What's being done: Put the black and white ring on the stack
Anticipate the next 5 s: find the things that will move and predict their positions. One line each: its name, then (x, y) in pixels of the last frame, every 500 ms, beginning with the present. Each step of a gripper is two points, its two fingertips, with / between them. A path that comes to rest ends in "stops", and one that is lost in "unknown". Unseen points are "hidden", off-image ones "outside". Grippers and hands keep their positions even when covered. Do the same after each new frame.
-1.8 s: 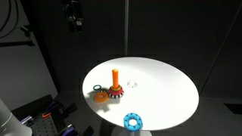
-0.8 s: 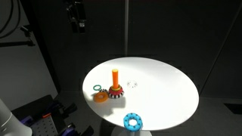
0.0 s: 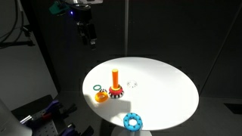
gripper: (92, 50)/(86, 46) (93, 60)/(87, 55) (93, 61)/(87, 56) (94, 63)/(88, 58) (97, 70)/(90, 65) (99, 77)/(92, 72) (102, 83)/(95, 77) (103, 89)/(96, 83) (104, 93)/(96, 88) (106, 92)/(98, 87) (106, 91)/(98, 87)

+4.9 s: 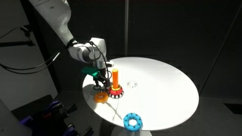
black and white striped ring: (103, 91) (103, 91) (103, 91) (102, 89) (103, 85) (104, 81) (106, 74) (108, 69) (110, 67) (111, 67) (113, 68)
gripper: (106, 91)/(98, 87) (106, 93)/(98, 88) (105, 92)/(100, 89) (105, 90)/(104, 90) (105, 88)/(104, 88) (107, 82)/(106, 82) (110, 76)/(109, 75) (112, 71)/(111, 70) (114, 68)/(113, 67) (115, 69)/(114, 69) (116, 70)/(115, 70)

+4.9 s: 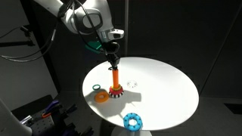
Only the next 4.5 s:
black and white striped ring: (112, 68) (113, 69) (113, 69) (114, 69) (115, 70) (115, 70) (115, 70) (114, 73) (116, 87) (116, 87)
gripper: (116, 70)/(115, 70) (116, 70)/(115, 70) (116, 71)/(115, 70) (117, 72)/(116, 71) (118, 72)/(117, 71) (118, 72)/(117, 71) (118, 72)/(116, 71) (119, 74)/(114, 69) (120, 75)/(114, 68) (118, 75)/(111, 68)

